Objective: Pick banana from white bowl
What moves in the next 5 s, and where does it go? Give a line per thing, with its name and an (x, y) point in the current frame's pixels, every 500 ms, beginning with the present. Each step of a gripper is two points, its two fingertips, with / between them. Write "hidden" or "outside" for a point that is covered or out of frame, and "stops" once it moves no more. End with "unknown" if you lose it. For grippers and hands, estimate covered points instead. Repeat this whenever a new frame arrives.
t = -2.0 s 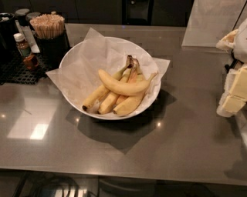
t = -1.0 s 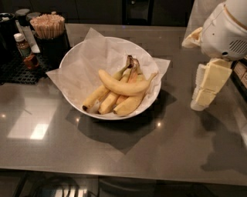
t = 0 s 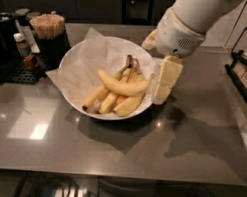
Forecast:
single yellow banana: (126, 86) (126, 86) (126, 86) (126, 86) (126, 86) (122, 88) (118, 90) stops
robot gripper: (157, 102)/(143, 47) (149, 107)/(137, 57) (142, 111)/(132, 68) (141, 104)/(135, 74) (140, 97)/(138, 80) (141, 102)/(139, 72) (142, 107)/(139, 63) (134, 98)/(130, 51) (131, 93)/(127, 45) (134, 94)/(127, 50) (134, 97)/(127, 56)

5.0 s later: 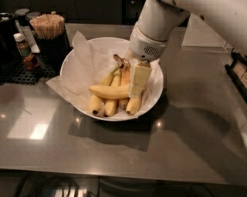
single yellow banana: (118, 90) (118, 90) (118, 90) (118, 90) (118, 90) (118, 90) (118, 90) (121, 88) (123, 86) (128, 78) (132, 64)
robot gripper: (134, 97)/(127, 56) (130, 99)/(123, 58) (126, 100)/(118, 60) (123, 102)/(116, 63) (122, 104)/(118, 68) (123, 106)/(120, 72) (123, 107)/(121, 77) (124, 98)/(124, 79) (124, 95)/(125, 80) (128, 88)/(129, 71) (133, 75)/(133, 56)

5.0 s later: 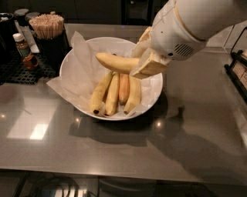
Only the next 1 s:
single yellow banana: (132, 64) (133, 55) (130, 52)
robot gripper: (133, 75)/(133, 56) (133, 70)/(132, 43) (129, 71)/(126, 39)

